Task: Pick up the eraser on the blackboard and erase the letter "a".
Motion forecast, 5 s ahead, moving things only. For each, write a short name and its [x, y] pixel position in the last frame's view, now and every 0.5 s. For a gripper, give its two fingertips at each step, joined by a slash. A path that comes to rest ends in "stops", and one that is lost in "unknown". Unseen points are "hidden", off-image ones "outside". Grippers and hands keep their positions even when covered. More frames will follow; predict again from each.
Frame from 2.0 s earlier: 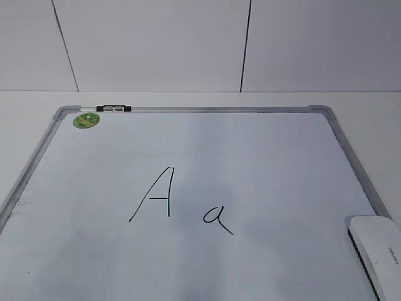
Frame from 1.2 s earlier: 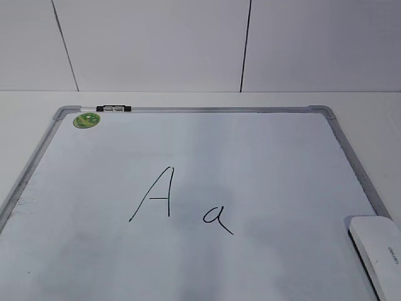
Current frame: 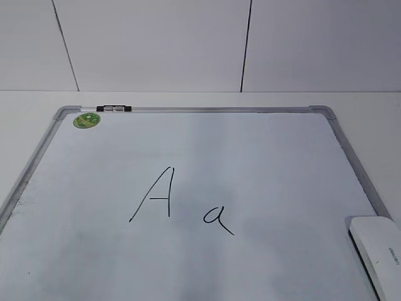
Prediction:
robot's right gripper: outside outside outside outside outside outside outside [397, 235]/outside [400, 252]/outside [394, 263]/outside [385, 267]/outside

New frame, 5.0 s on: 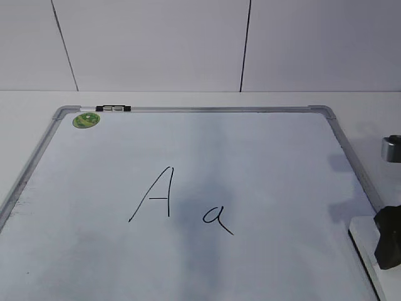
robot's right gripper: [385, 267]/outside [380, 265]/outside [373, 263]/outside [374, 264]/outside [383, 265]/outside [383, 268]/outside [372, 267]/outside [367, 267]/outside [366, 266]/outside [368, 268]/outside [370, 268]/outside

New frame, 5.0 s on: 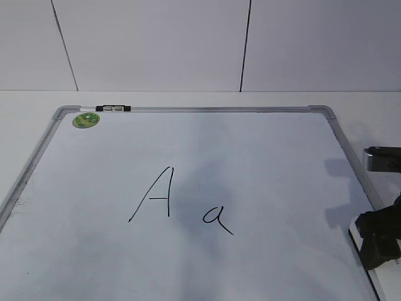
white whiteboard eraser: [386, 263] [386, 263] [386, 263] [388, 253] [383, 234] [374, 226] [367, 225] [371, 227] stops
robot's left gripper: outside outside outside outside outside outside outside/[1, 125] [4, 155]/[31, 156] [10, 176]/[29, 176] [15, 187]/[33, 186] [19, 190]/[36, 190]
robot's right gripper: [370, 268]/outside [370, 267]/outside [371, 269]/outside [374, 256]/outside [367, 232]/outside [357, 225]/[400, 229] [341, 219]/[384, 226] [354, 222]/[397, 226] [348, 228]/[392, 226] stops

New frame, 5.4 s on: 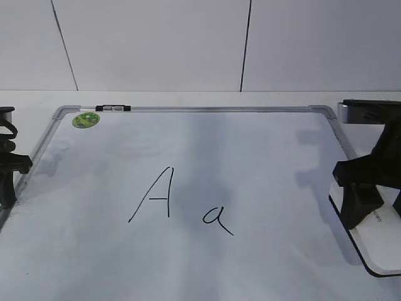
white whiteboard eraser: [370, 229] [366, 222] [361, 215] [338, 204] [288, 210] [262, 212] [255, 215] [248, 220] [241, 226] [233, 232] [232, 233]
robot's left gripper: [21, 195]/[37, 195] [26, 194]/[35, 194] [32, 194]/[33, 194] stops
robot's right gripper: [349, 227]/[392, 226] [349, 227]/[392, 225] [349, 226]/[392, 225] [312, 196]/[350, 187] [255, 203]/[289, 188] [243, 216]/[277, 202] [230, 218]/[263, 205] [230, 224]/[262, 210] [221, 232]/[253, 215] [210, 242]/[242, 223] [213, 239]/[245, 221]

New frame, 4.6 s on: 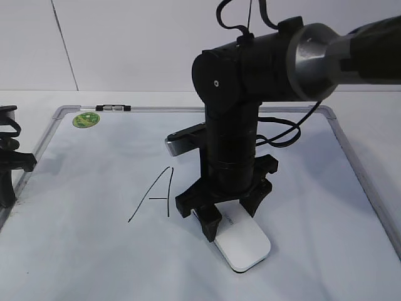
white whiteboard eraser: [232, 233] [232, 233] [256, 211] [242, 219] [227, 231] [226, 234] [232, 206] [265, 136] [322, 88] [384, 55] [391, 82]
robot's right gripper: [209, 243]/[241, 224] [214, 238]/[246, 220] [237, 216]/[269, 203] [224, 222]/[255, 206] [203, 239]/[235, 221] [201, 240]/[234, 221] [205, 208]/[240, 189] [228, 140]/[269, 124] [292, 48]/[345, 38] [375, 26]/outside [377, 76]/outside

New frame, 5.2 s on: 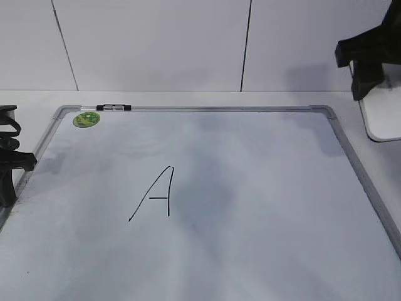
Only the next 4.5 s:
white whiteboard eraser: [387, 98] [384, 135] [373, 152] [365, 166] [364, 166] [357, 172] [352, 175] stops
robot's right gripper: [361, 94]/outside [361, 130]/outside [348, 147]/[388, 147] [343, 163]/[380, 161] [343, 163]/[380, 161] [335, 168]/[371, 167] [331, 174]/[366, 173] [328, 174]/[362, 174] [326, 176]/[360, 175] [323, 181]/[360, 179]

